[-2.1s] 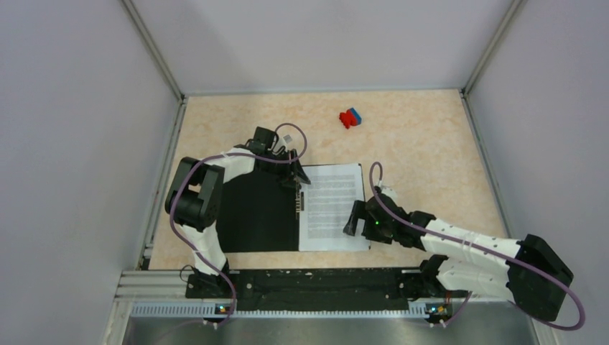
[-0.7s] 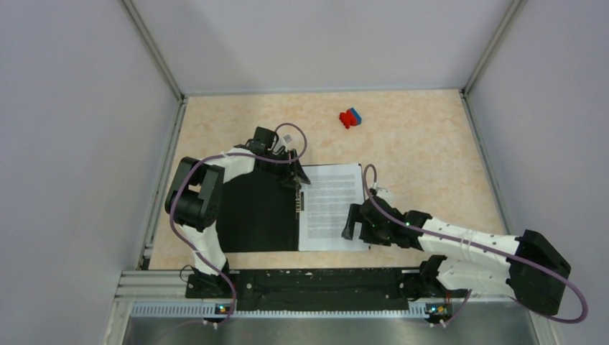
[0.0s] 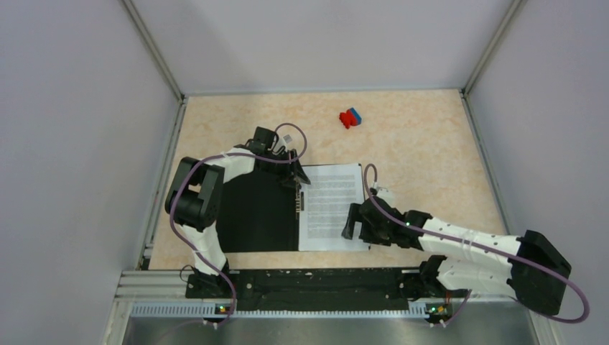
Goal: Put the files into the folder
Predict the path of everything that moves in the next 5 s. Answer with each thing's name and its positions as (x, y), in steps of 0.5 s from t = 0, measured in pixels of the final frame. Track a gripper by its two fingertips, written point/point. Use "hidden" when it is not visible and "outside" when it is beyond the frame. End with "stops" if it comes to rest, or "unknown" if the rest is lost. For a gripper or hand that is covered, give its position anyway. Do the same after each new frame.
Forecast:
robot's left gripper: (302, 187)/(310, 182) (302, 187)/(310, 182) (305, 190)/(313, 186) (303, 192)/(310, 189) (286, 173)/(294, 171) (286, 185)/(292, 184) (290, 191)/(295, 190) (292, 194)/(295, 194) (286, 198)/(291, 198) (290, 200)/(293, 200) (293, 204)/(293, 204)
robot's right gripper: (343, 233)/(369, 238) (341, 234)/(366, 238) (338, 220)/(363, 225) (336, 217)/(362, 221) (346, 208)/(366, 213) (357, 212)/(372, 215) (358, 215)/(368, 216) (357, 213)/(366, 214) stops

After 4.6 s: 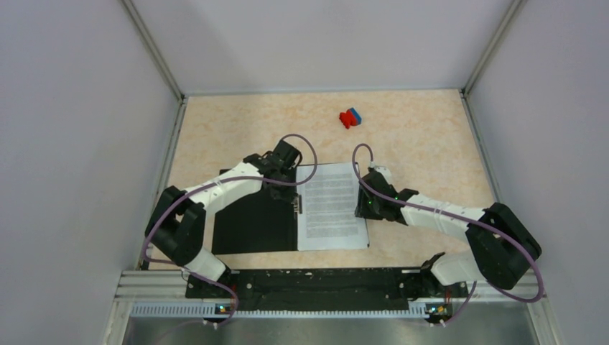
robot's right gripper: (356, 212)/(365, 213) (356, 212)/(364, 213) (356, 212)/(364, 213) (356, 212)/(364, 213) (356, 212)/(364, 213) (356, 211)/(364, 212) (356, 211)/(364, 212) (338, 190)/(346, 191) (314, 208)/(320, 208) (297, 216)/(301, 217) (289, 208)/(292, 209)

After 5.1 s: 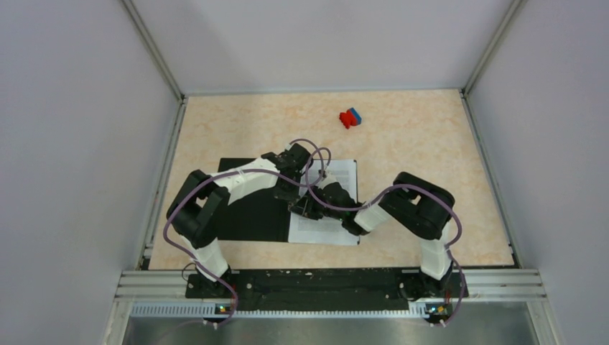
white printed paper sheets: (324, 201) (324, 201) (324, 202) (322, 201) (322, 198) (323, 199) (328, 197) (331, 195) stops
robot's left gripper: (290, 204)/(290, 204) (290, 204)/(290, 204) (288, 202)/(291, 203) (286, 196)/(291, 197) (284, 198)/(287, 199) (284, 198)/(288, 199) (285, 192)/(289, 192) (294, 190)/(298, 189) stops
robot's right gripper: (289, 209)/(292, 209) (287, 207)/(288, 207) (288, 208)/(288, 208) (287, 208)/(287, 208) (285, 206)/(285, 206) (287, 206)/(287, 206) (295, 204)/(295, 204) (300, 203)/(300, 203) stops

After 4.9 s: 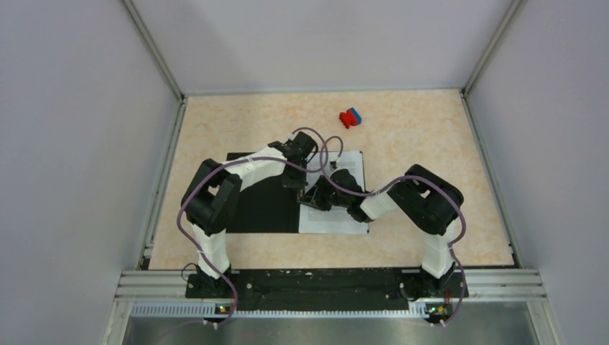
robot's left gripper: (297, 190)/(297, 190) (297, 190)/(297, 190) (297, 190)/(297, 190) (297, 189)/(297, 189) (297, 189)/(298, 189) (298, 178)/(301, 178) (238, 164)/(259, 152) (215, 189)/(233, 172) (210, 198)/(227, 180) (207, 194)/(225, 175) (208, 193)/(226, 174)
robot's right gripper: (300, 200)/(302, 202) (302, 202)/(304, 203) (311, 201)/(313, 202) (313, 203)/(316, 204) (313, 203)/(316, 204) (314, 203)/(318, 204) (340, 179)/(358, 188) (345, 184)/(366, 191) (311, 178)/(332, 177) (292, 193)/(303, 190) (294, 192)/(306, 189)

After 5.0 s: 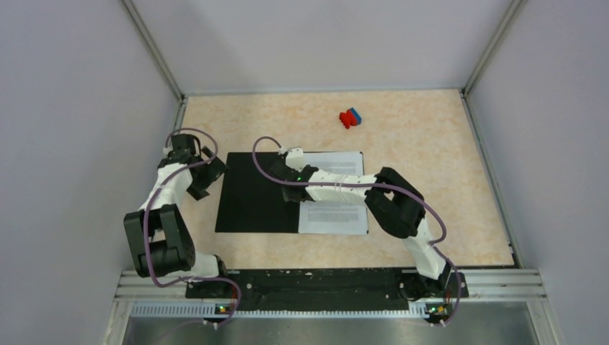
teal folder with black interior: (294, 192) (295, 192) (301, 192) (303, 192) (303, 192) (303, 192) (303, 192) (307, 194) (307, 187) stops
white printed paper sheets: (333, 192) (334, 191) (340, 189) (343, 189) (343, 189) (343, 189) (343, 189) (346, 190) (347, 183) (350, 180) (343, 185)
robot's left gripper: (208, 193)/(226, 174) (209, 193)/(226, 175) (215, 194)/(233, 176) (222, 202)/(242, 186) (219, 205)/(238, 189) (218, 204)/(238, 188) (218, 204)/(237, 188) (217, 203)/(237, 187) (228, 206)/(246, 189) (241, 202)/(256, 184) (247, 186)/(257, 170)
robot's right gripper: (294, 192)/(307, 189) (298, 186)/(308, 185) (307, 185)/(313, 184) (310, 183)/(315, 184) (301, 182)/(309, 181) (304, 184)/(309, 184) (306, 187)/(307, 186) (309, 188)/(309, 188) (312, 176)/(312, 176) stops

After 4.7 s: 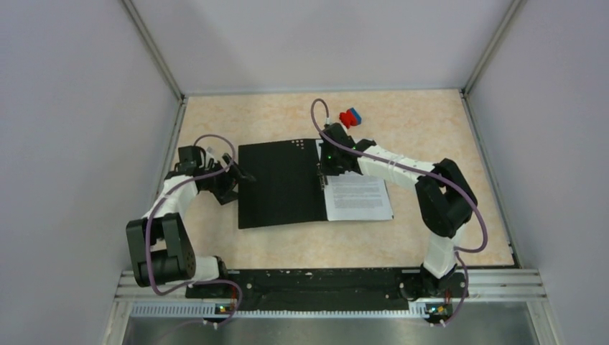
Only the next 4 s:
teal folder with black interior: (312, 182) (300, 185) (295, 188) (304, 189) (317, 195) (318, 198) (316, 196) stops
white printed paper sheets: (353, 179) (334, 190) (321, 197) (320, 198) hidden hidden hidden hidden hidden
robot's left gripper: (243, 195)/(255, 179) (247, 175)/(256, 159) (258, 160)/(273, 149) (281, 169)/(303, 162) (311, 184)/(335, 182) (302, 189)/(326, 186) (264, 178)/(288, 171) (256, 178)/(280, 171) (247, 162)/(273, 156)
robot's right gripper: (318, 173)/(319, 173) (308, 180)/(308, 180) (280, 183)/(288, 185) (321, 163)/(335, 169) (359, 182)/(380, 193) (356, 194)/(376, 205) (328, 171)/(349, 180) (334, 168)/(358, 175) (345, 152)/(370, 157)

